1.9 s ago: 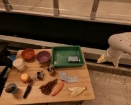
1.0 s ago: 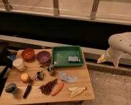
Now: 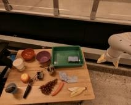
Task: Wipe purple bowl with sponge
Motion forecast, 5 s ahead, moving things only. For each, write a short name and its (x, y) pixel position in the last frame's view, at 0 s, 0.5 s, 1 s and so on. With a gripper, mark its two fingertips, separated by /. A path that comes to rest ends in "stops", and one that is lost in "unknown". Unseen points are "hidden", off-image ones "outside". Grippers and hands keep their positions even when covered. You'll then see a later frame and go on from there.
robot's right gripper: (100, 62)/(117, 66) (99, 61)/(116, 64) (88, 57)/(104, 57) (88, 57)/(104, 57) (82, 56)/(96, 56) (77, 54)/(91, 55) (77, 55)/(91, 55) (72, 55)/(85, 54) (69, 53)/(81, 54) (69, 54)/(81, 54) (69, 54)/(80, 55)

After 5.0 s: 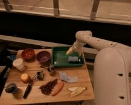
blue sponge: (73, 59) (73, 59) (73, 59) (73, 59) (73, 59) (72, 60) (70, 60) (68, 59) (63, 55) (59, 52) (56, 51)
robot's right gripper: (69, 54)/(80, 55) (69, 55)/(80, 57) (70, 55)/(80, 58) (69, 56)/(80, 58) (70, 56)/(80, 58) (70, 57)/(80, 59) (72, 58)/(76, 58) (73, 58)/(74, 58) (70, 53)/(71, 53) (64, 48)/(64, 49) (63, 48)/(64, 49)

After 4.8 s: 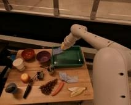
blue sponge: (58, 51) (52, 52) (47, 53) (41, 55) (42, 55) (43, 56) (44, 54) (43, 55) (41, 56) (44, 56) (43, 55)
robot's right gripper: (64, 48)/(64, 48) (61, 49)/(61, 49) (51, 51)/(52, 50) (47, 50)/(47, 50) (47, 51)/(48, 50) (48, 51)/(49, 51) (50, 50)/(51, 50) (45, 50)/(46, 49) (46, 52)/(46, 52) (50, 51)/(51, 51) (46, 50)/(47, 50)

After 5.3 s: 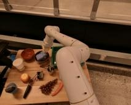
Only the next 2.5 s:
blue sponge: (41, 56) (44, 57) (45, 55) (41, 56) (43, 56) (44, 55)
robot's right gripper: (46, 51)/(46, 51) (48, 53)/(49, 53) (50, 50)/(50, 50) (46, 51)/(47, 51) (49, 53)/(49, 53) (50, 50)/(51, 50)

